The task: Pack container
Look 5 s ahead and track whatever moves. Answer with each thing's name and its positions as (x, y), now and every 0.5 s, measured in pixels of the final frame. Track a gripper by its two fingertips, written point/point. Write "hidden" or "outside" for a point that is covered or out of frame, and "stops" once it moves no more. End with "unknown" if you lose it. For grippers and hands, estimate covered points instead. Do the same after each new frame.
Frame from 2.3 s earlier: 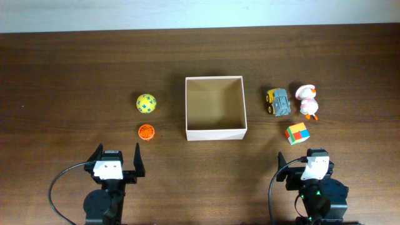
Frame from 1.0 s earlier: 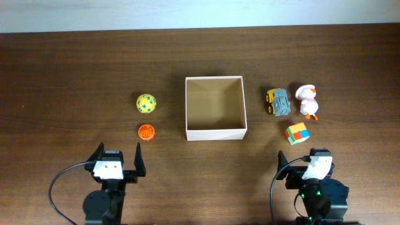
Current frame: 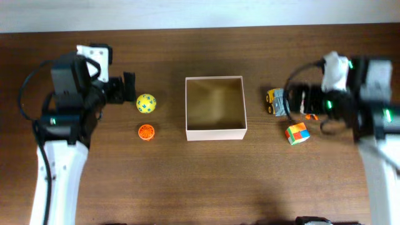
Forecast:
grey and yellow toy truck: (278, 102) (278, 102) (278, 102) (279, 104) (259, 103) (239, 102) (228, 102) stops
pink and white toy duck: (308, 102) (308, 102) (308, 102) (308, 102) (308, 102) (308, 102) (308, 102) (308, 102) (308, 102) (308, 103) (303, 95)
robot's left gripper: (97, 74)/(133, 75) (92, 83)/(124, 81) stops
robot's right gripper: (287, 93)/(320, 94) (272, 95)/(295, 97) (274, 104)/(292, 105) (274, 107)/(284, 107) (256, 80)/(268, 80) (219, 103)/(230, 102) (224, 99)/(240, 99) (225, 77)/(254, 75) (301, 77)/(334, 83) (296, 99)/(315, 101) (302, 101)/(305, 101)

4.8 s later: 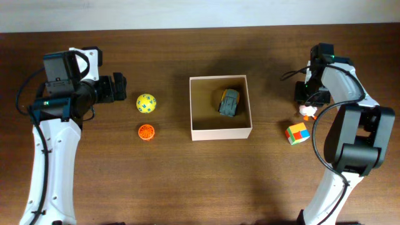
pink and white toy duck: (308, 103) (282, 80) (235, 85) (203, 109) (199, 110) stops
multicoloured puzzle cube: (297, 134) (297, 134) (297, 134) (297, 134) (297, 134) (297, 134) (296, 134) (294, 134) (293, 136) (268, 108) (233, 97)
robot's right gripper: (301, 104)/(308, 105) (279, 71)/(279, 71) (221, 91)/(221, 91) (200, 107)/(201, 106) (204, 95)/(223, 90) (303, 82)/(331, 85) (289, 127)/(311, 129) (285, 134)/(304, 135) (289, 137)/(300, 138) (264, 96)/(277, 95) (223, 121)/(234, 119)

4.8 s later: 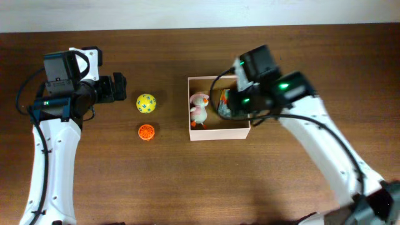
multicoloured puzzle cube: (233, 97) hidden hidden (227, 125) stops
yellow ball with blue marks: (146, 103) (146, 103) (146, 103) (146, 103) (146, 103) (147, 101) (148, 90) (190, 82) (210, 94) (213, 95) (214, 93)
robot's left gripper: (93, 84)/(125, 81) (93, 84)/(125, 81) (93, 84)/(125, 81) (102, 85)/(132, 83) (124, 86)/(152, 86) (137, 104)/(156, 106) (143, 92)/(154, 93) (191, 74)/(203, 76) (202, 91)/(225, 96) (170, 66)/(202, 73) (135, 98)/(166, 99)
robot's right gripper: (228, 105)/(240, 103) (223, 124)/(237, 122) (228, 95)/(258, 90) (311, 86)/(345, 100) (322, 87)/(354, 104) stops

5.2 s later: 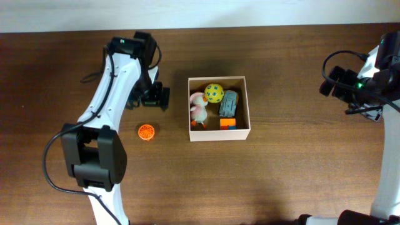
round orange lattice toy: (146, 132) (146, 132) (146, 132) (146, 119) hidden (211, 119) (208, 126) stops
robot's left gripper: (135, 109)/(164, 110) (133, 131)/(159, 131) (141, 135)/(154, 135) (145, 106)/(159, 105) (199, 87)/(214, 91) (202, 106)/(229, 115) (145, 57)/(179, 57) (81, 50)/(120, 43) stops
robot's right gripper: (322, 87)/(354, 104) (322, 87)/(354, 105) (322, 87)/(354, 105) (322, 87)/(353, 105) (322, 87)/(354, 105) (322, 87)/(354, 105) (322, 87)/(353, 105) (320, 87)/(352, 104) (294, 100)/(332, 106) (303, 122)/(344, 120) (289, 150)/(322, 150)

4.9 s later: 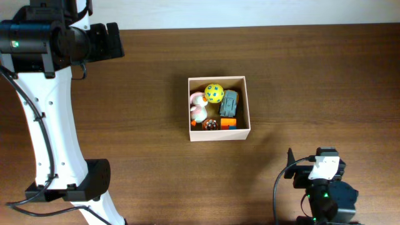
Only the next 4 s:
robot's left gripper: (80, 50)/(119, 43) (80, 50)/(119, 43) (80, 50)/(119, 43) (66, 43)/(109, 36) (76, 81)/(118, 84) (94, 135)/(130, 136) (104, 148)/(138, 150) stops

